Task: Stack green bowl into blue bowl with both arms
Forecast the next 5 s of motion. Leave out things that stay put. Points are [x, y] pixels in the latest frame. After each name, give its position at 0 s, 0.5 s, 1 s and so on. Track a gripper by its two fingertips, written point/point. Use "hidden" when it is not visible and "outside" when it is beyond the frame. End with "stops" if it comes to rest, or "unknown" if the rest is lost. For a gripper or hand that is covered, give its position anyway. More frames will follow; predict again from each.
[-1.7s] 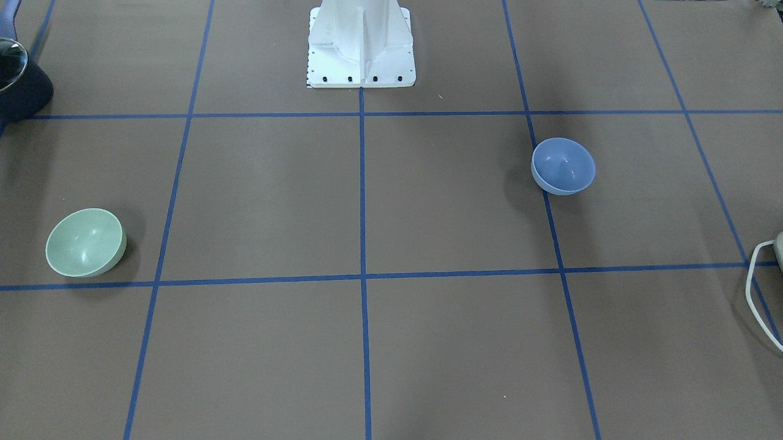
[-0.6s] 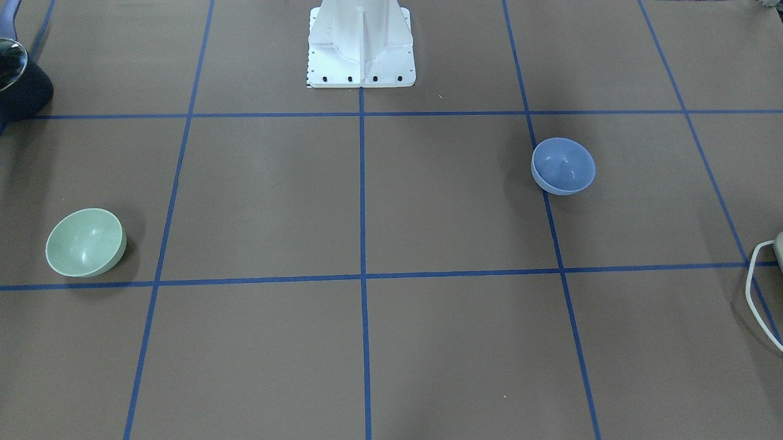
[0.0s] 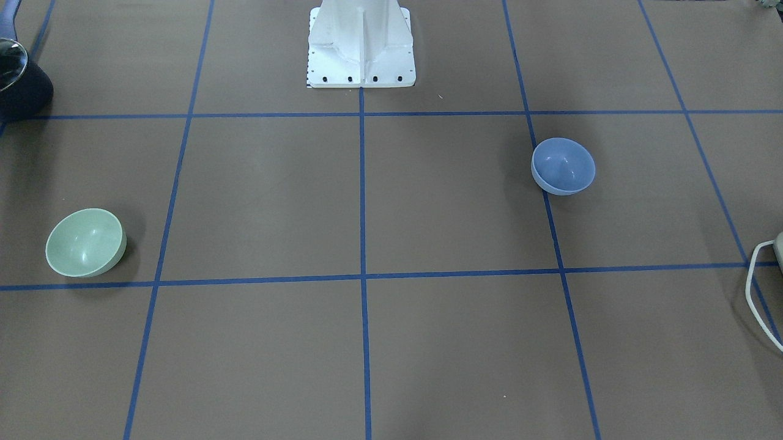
blue bowl: [563, 166] [563, 166] [563, 166] [562, 166] [558, 167] [555, 168] [532, 171] [462, 180] [386, 196] [361, 198] [359, 197]
robot's left gripper: outside [781, 171]/[735, 161] [692, 181]/[649, 173] [629, 176]/[592, 165] [604, 174]/[583, 168] [597, 177]/[580, 172] [572, 180]/[571, 179] [505, 186]/[503, 186] [414, 201]/[412, 201] [395, 200]/[394, 200] [401, 207]/[393, 206]

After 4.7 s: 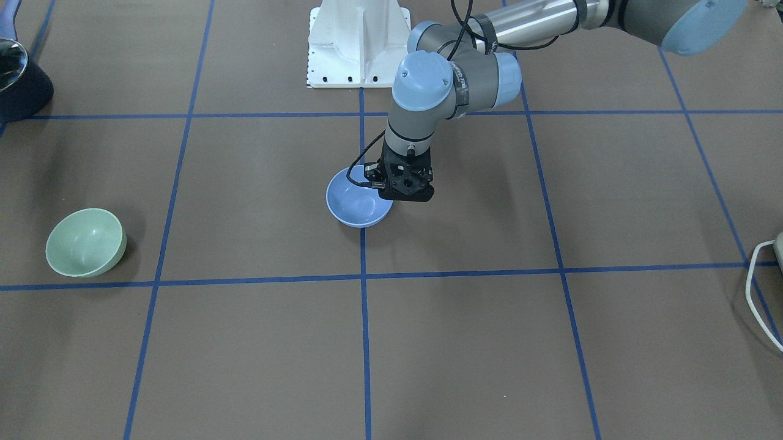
green bowl: [86, 243] [86, 243] [86, 243] [86, 243] [86, 243] [86, 243] [88, 237] [122, 237] [194, 238] [259, 218] [324, 199]
robot's left gripper: [395, 200]/[393, 200] [416, 215]/[391, 213] [517, 215]/[473, 211] [721, 216]/[670, 205] outside outside outside outside outside outside outside
robot's right gripper: outside outside outside [9, 232]/outside [54, 241]/[3, 258] [88, 248]/[45, 260] [66, 244]/[58, 247] [69, 248]/[67, 249] [184, 246]/[182, 246] [297, 198]/[295, 198] [330, 185]/[329, 185]

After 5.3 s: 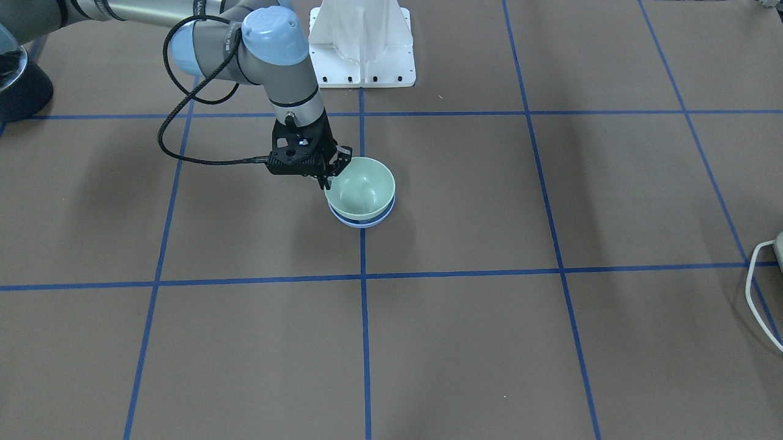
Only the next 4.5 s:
robot's right gripper: [329, 189]/[327, 189] [329, 191]/[327, 191] [332, 194]/[330, 194] [332, 195]/[330, 195] [338, 193]/[322, 193] [314, 206]/[269, 208] [115, 272]/[57, 283] outside outside outside

